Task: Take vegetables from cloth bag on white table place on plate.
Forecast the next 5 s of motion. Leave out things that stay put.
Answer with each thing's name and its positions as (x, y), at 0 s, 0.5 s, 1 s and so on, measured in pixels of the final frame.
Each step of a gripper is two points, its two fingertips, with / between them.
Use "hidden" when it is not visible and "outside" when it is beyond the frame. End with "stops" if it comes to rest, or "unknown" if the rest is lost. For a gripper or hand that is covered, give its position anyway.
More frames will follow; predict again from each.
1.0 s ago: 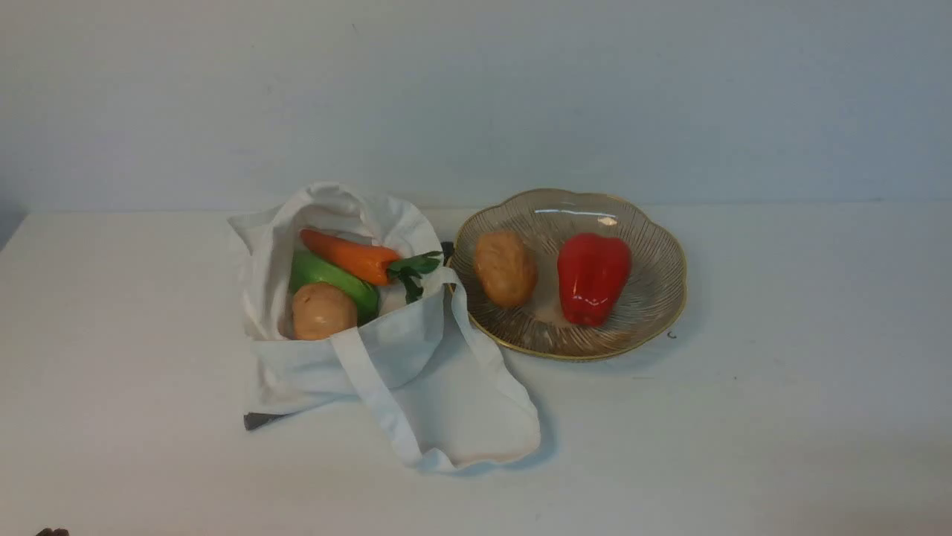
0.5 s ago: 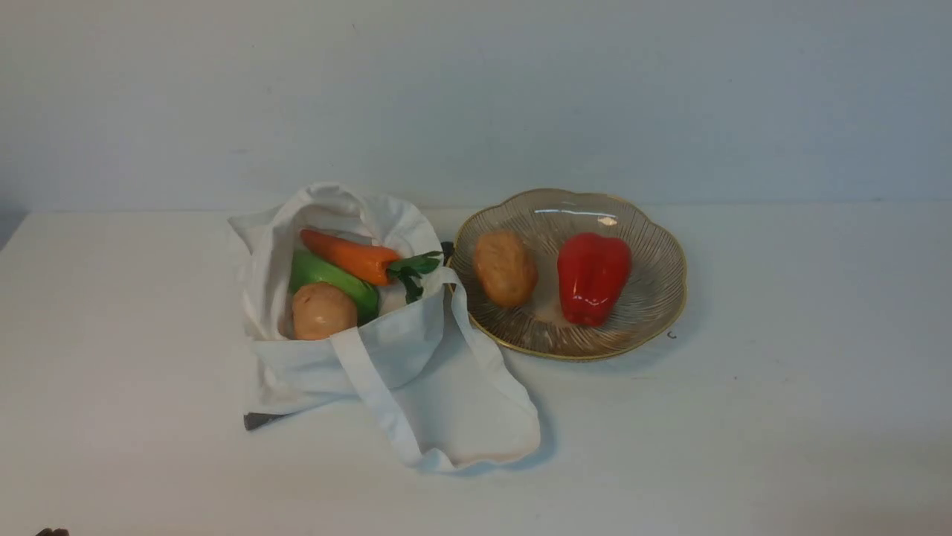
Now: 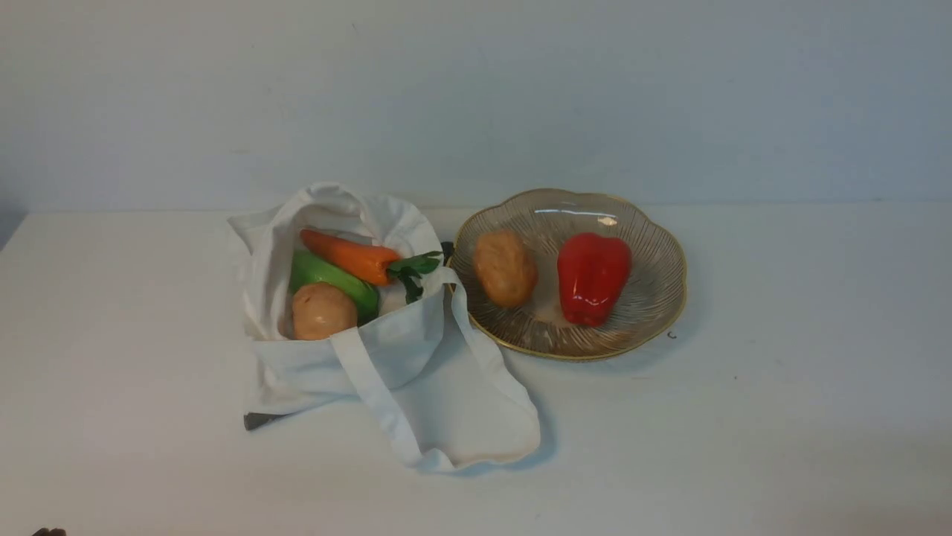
smooth brown potato: (323, 316) (323, 316) (323, 316) (323, 316) (323, 316) (323, 316) (323, 316) (325, 316) (366, 252) (473, 244) (523, 279)
robot's left gripper: outside outside outside (155, 479)/(155, 479) (197, 471)/(197, 471) (275, 325)/(318, 325) (301, 297)/(361, 295) (309, 323)/(360, 322) (291, 280)/(347, 278) (457, 229)/(512, 229) (528, 263)/(575, 267)

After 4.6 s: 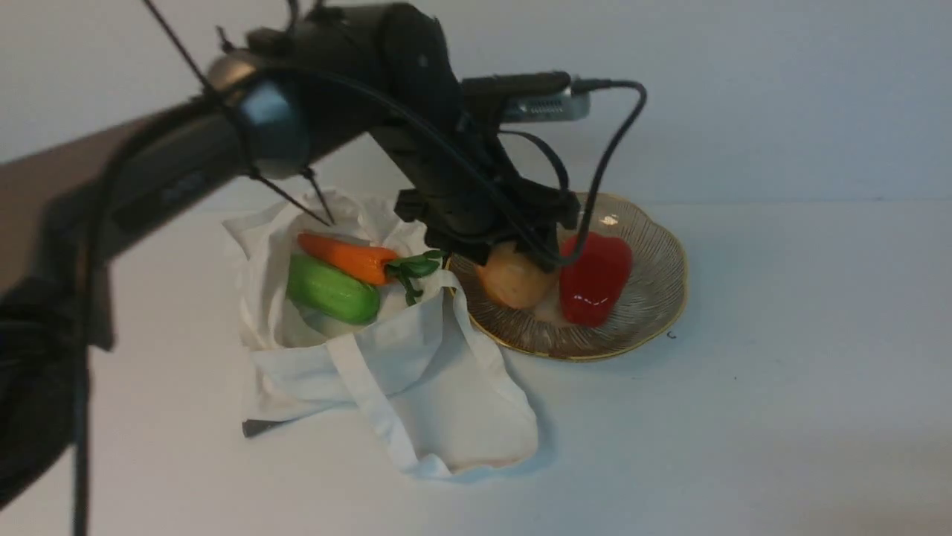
smooth brown potato: (518, 271) (524, 281) (530, 291) (527, 295) stops
red bell pepper: (593, 277) (605, 274) (616, 271) stops
robot's left gripper: (497, 258)/(550, 262) (530, 266)/(581, 270) (549, 172)/(578, 174) outside outside (308, 107)/(308, 107) (253, 335)/(253, 335) (229, 388)/(229, 388) (57, 531)/(57, 531) outside outside

